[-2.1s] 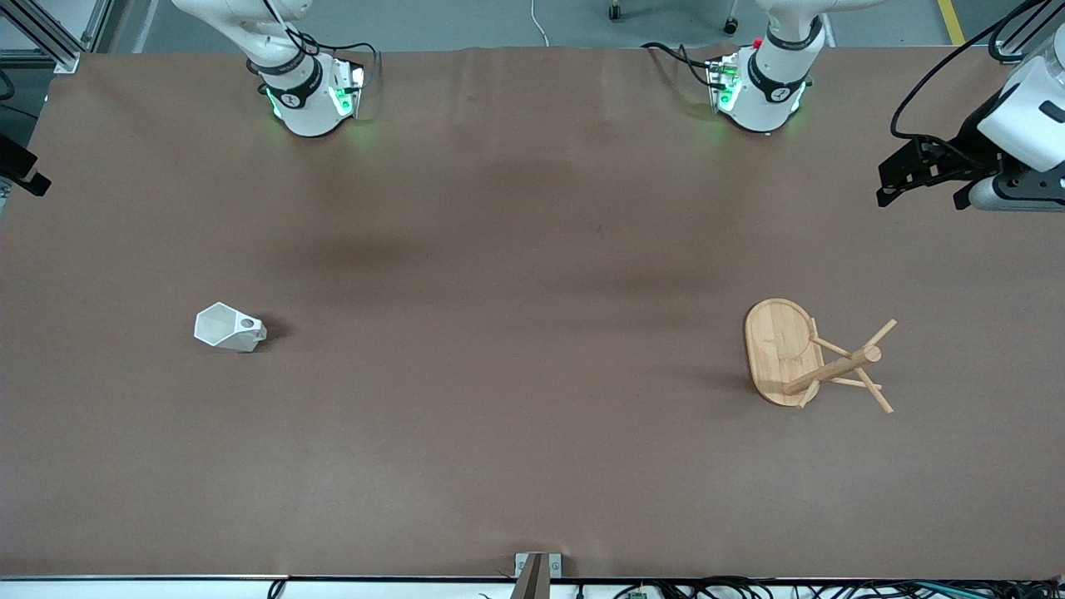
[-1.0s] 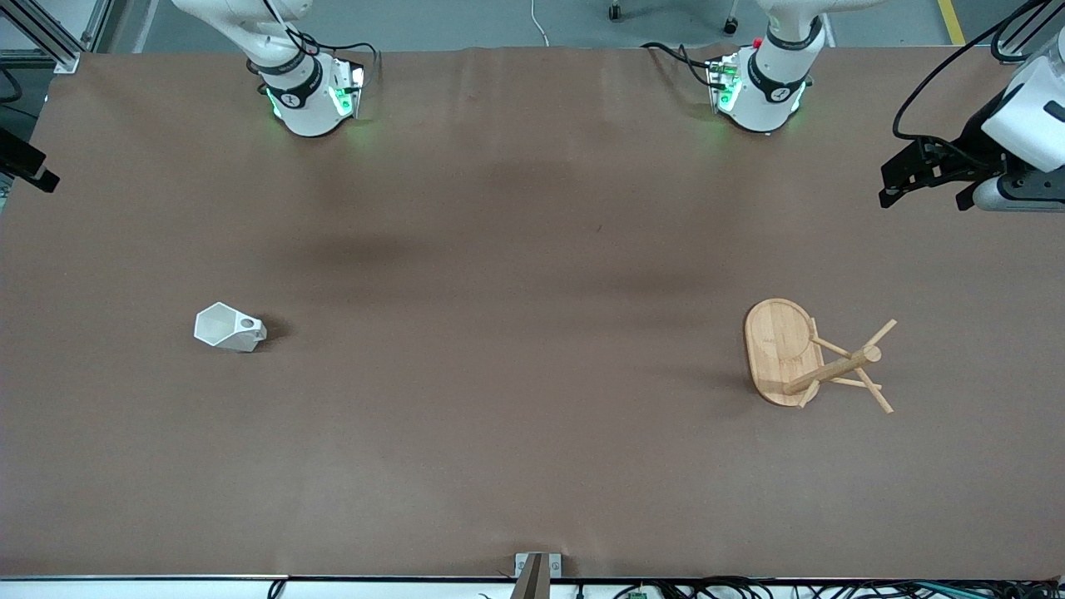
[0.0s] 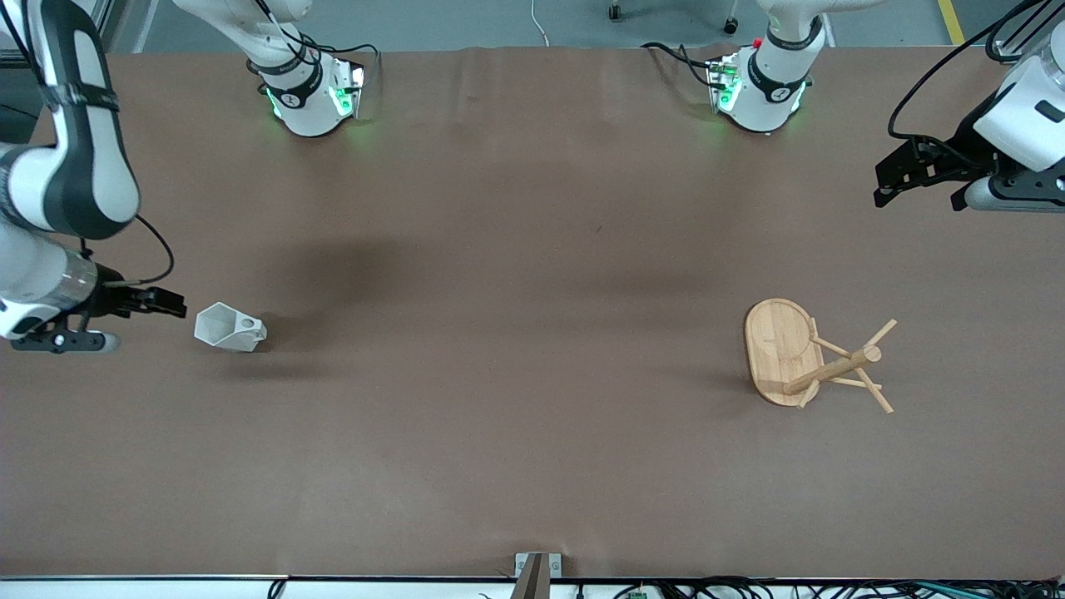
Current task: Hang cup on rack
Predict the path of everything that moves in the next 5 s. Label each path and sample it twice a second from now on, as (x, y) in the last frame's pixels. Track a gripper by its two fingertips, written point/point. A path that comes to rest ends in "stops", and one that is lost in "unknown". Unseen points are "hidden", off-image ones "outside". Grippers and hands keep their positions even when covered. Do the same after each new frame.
white faceted cup: (230, 328) (230, 328) (230, 328) (230, 330) (220, 325) (253, 296) (336, 250) (403, 211) (425, 190) (447, 169) (450, 165)
robot's left gripper: (879, 202)/(951, 204) (865, 199)/(937, 204) (865, 199)/(937, 204) (864, 199)/(936, 204) (857, 198)/(929, 204) (799, 192)/(870, 206) (639, 131)/(698, 163) (518, 117)/(563, 160) (476, 112)/(512, 161) (469, 136)/(495, 187) (465, 139)/(489, 190)
robot's right gripper: (129, 312)/(180, 312) (165, 328)/(210, 326) (180, 335)/(217, 333) (203, 336)/(216, 336) (208, 332)/(211, 332) (191, 315)/(194, 314) (303, 269)/(305, 267) (408, 217)/(409, 215) (446, 188)/(446, 186) (453, 173)/(454, 171) (454, 171)/(454, 170)

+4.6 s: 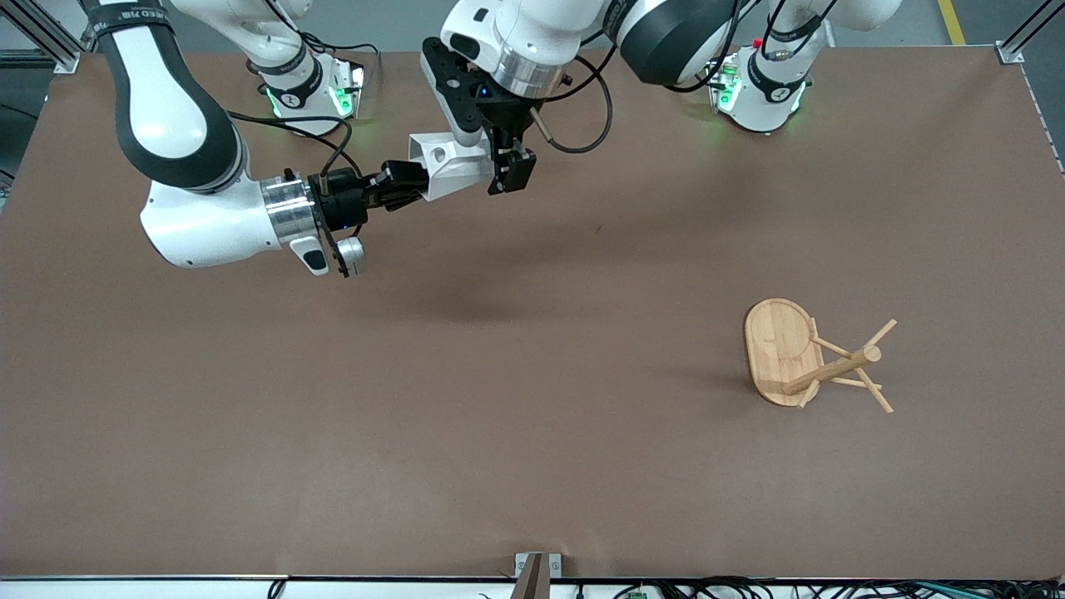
white faceted cup: (451, 165) (449, 166) (448, 166) (443, 170) (441, 177) (443, 185) (470, 217) (555, 264) (675, 298) (734, 316) (756, 323)
robot's left gripper: (467, 138)/(492, 190) (465, 140)/(487, 189) (462, 144)/(480, 186) (456, 152)/(474, 193) (456, 156)/(474, 197) (458, 161)/(476, 202) (478, 186)/(504, 226) (541, 240)/(582, 270) (672, 272)/(720, 291) (718, 288)/(761, 299) (740, 299)/(781, 311)
robot's right gripper: (454, 172)/(455, 170) (454, 172)/(454, 170) (451, 174)/(451, 173) (450, 174)/(455, 159) (431, 184)/(440, 161) (354, 218)/(373, 198) (186, 263)/(234, 260) (52, 245)/(117, 250) (3, 181)/(75, 188) outside/(66, 188) outside/(65, 187)

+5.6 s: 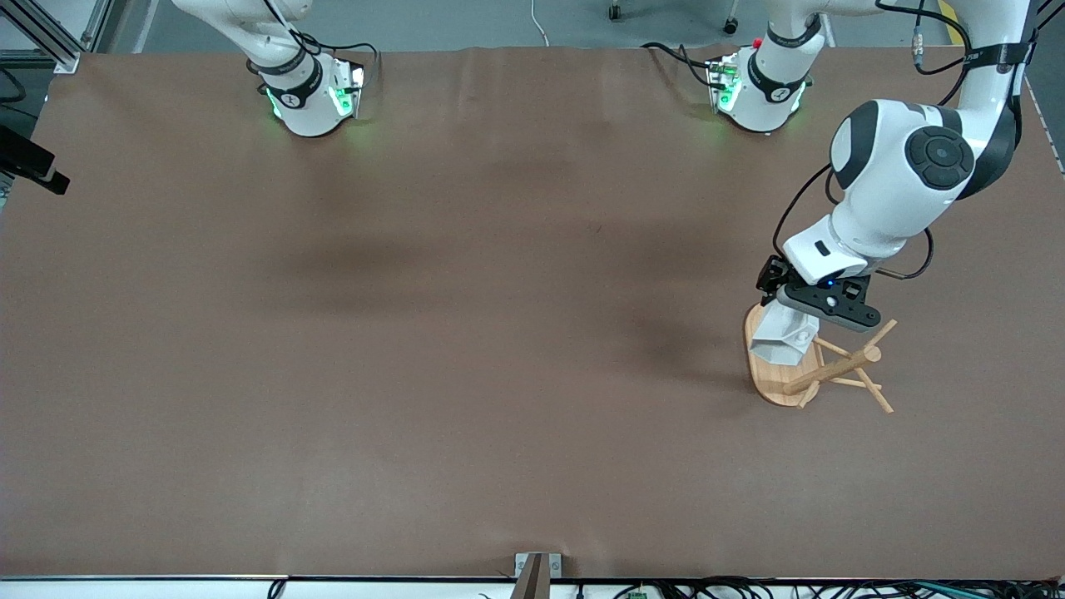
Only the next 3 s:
white faceted cup: (784, 333) (795, 338) (807, 352) (815, 362) stops
robot's left gripper: (767, 303)/(808, 318) (778, 308)/(820, 322) (783, 321)/(824, 334) (787, 320)/(842, 335) (814, 262)/(876, 274) (889, 229)/(962, 240) (889, 184)/(964, 190)

